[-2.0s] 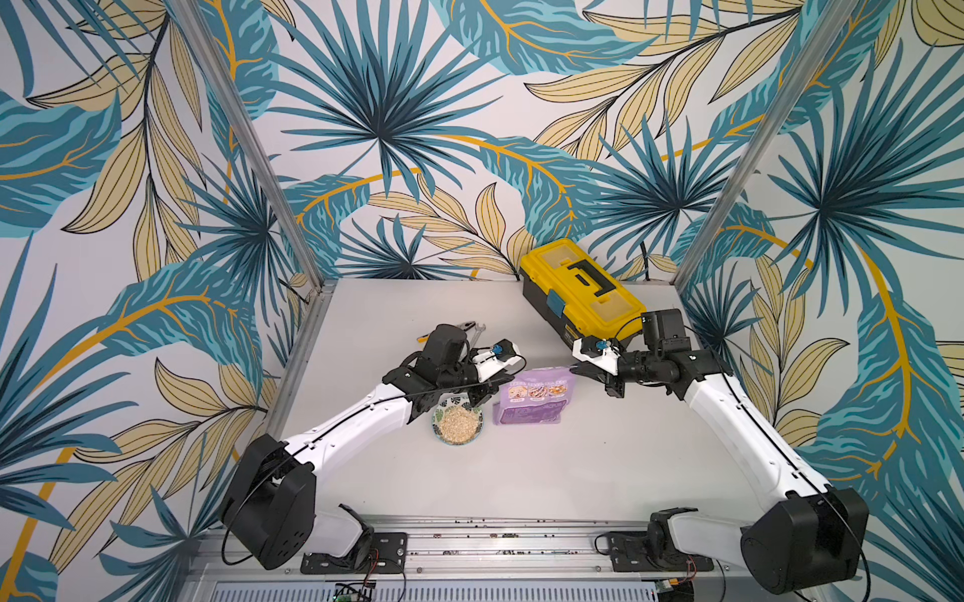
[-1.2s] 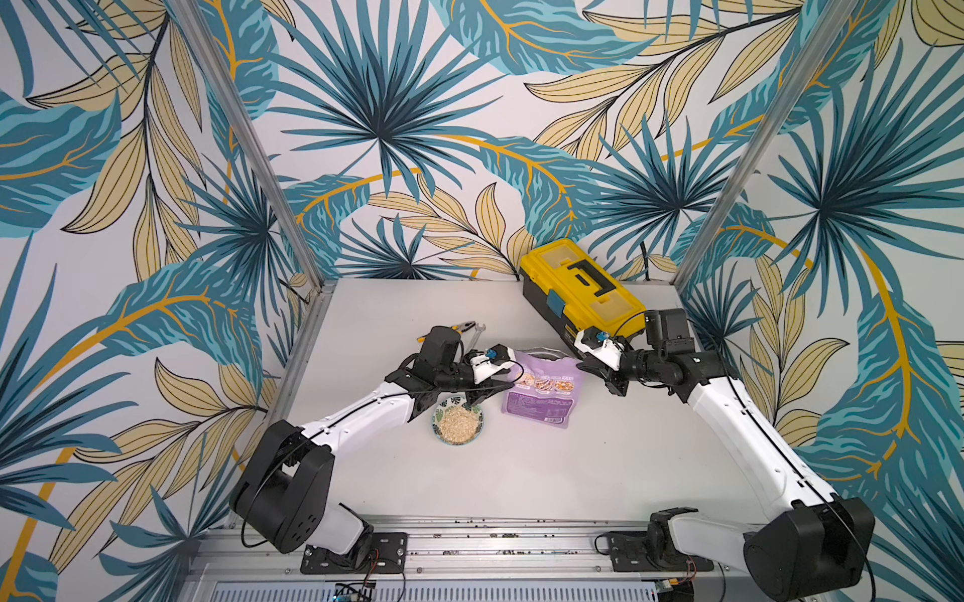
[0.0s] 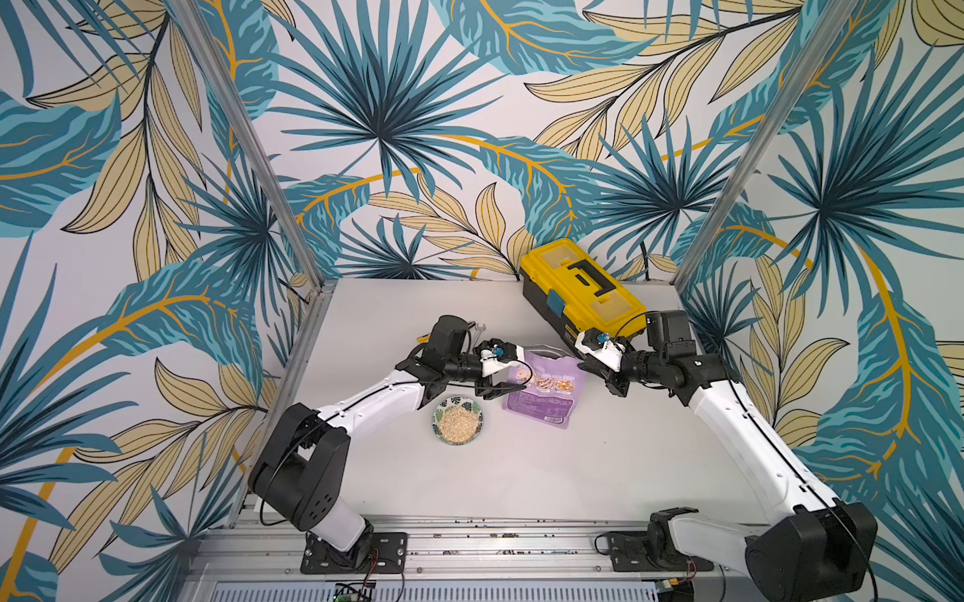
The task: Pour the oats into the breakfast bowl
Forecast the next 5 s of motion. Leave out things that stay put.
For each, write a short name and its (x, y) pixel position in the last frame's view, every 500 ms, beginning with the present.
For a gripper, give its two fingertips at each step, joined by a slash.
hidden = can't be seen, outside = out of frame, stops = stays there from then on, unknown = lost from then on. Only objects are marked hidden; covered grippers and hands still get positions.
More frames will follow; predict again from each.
robot's left gripper: (522, 356)/(525, 386) (516, 338)/(520, 367) (529, 355)/(530, 361) (527, 368)/(527, 369) (527, 375)/(527, 376) stops
robot's right gripper: (580, 366)/(580, 365) (579, 366)/(579, 365) (579, 366)/(579, 365) (578, 372)/(582, 359) (567, 378)/(577, 335) (553, 386)/(556, 350) (548, 379)/(549, 367) (545, 378)/(545, 371) (544, 376)/(544, 371) (555, 371)/(556, 369) (562, 371)/(562, 370)

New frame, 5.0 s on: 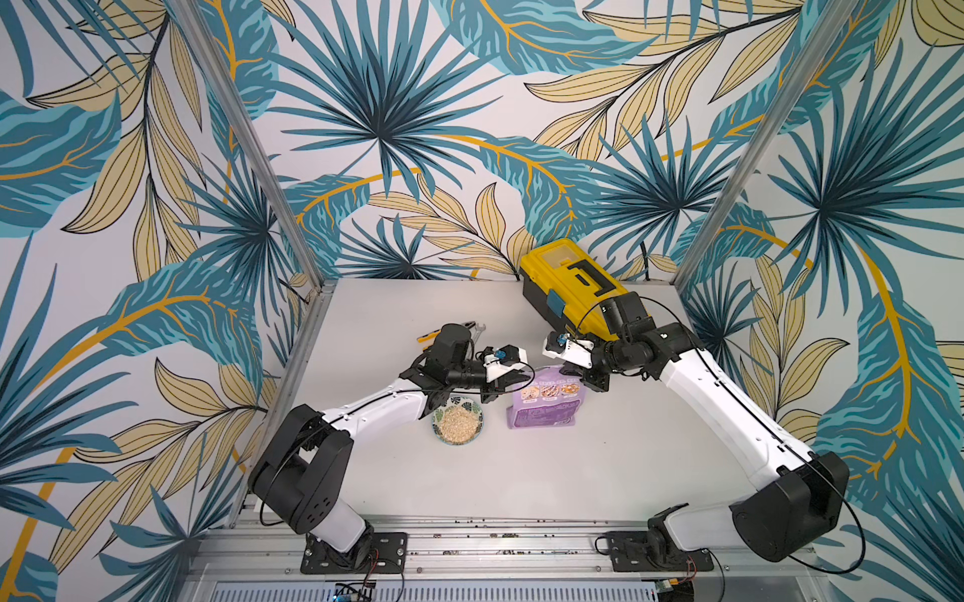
robot's right gripper: (563, 371)/(563, 370) (569, 372)/(569, 370) (575, 370)/(575, 369) (573, 370)/(573, 369) (573, 370)/(573, 369) (572, 370)/(572, 369) (557, 373)/(558, 366) (556, 370)/(556, 369) (545, 378)/(545, 365) (535, 371)/(535, 365) (533, 372)/(533, 362)

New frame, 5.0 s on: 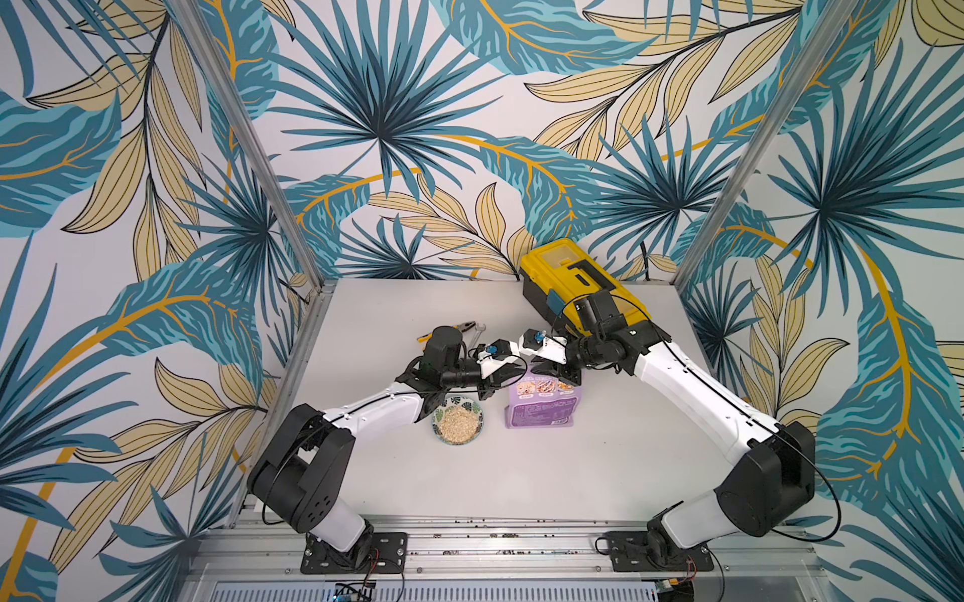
purple oats bag: (541, 397) (538, 390) (529, 377) stops
robot's left gripper: (525, 370)/(525, 371) (518, 367)/(518, 368) (505, 352)/(506, 353) (503, 338)/(509, 354) (484, 318)/(501, 352) (380, 355)/(423, 363) (331, 391)/(378, 383) (336, 394)/(380, 386) (357, 374)/(398, 373) (361, 365)/(400, 366) (361, 352)/(400, 353)
robot's right gripper: (533, 372)/(533, 362) (563, 365)/(571, 336) (574, 352)/(596, 313) (572, 354)/(596, 317) (590, 339)/(627, 314) (614, 366)/(656, 363) (624, 373)/(666, 377) (626, 363)/(666, 365) stops

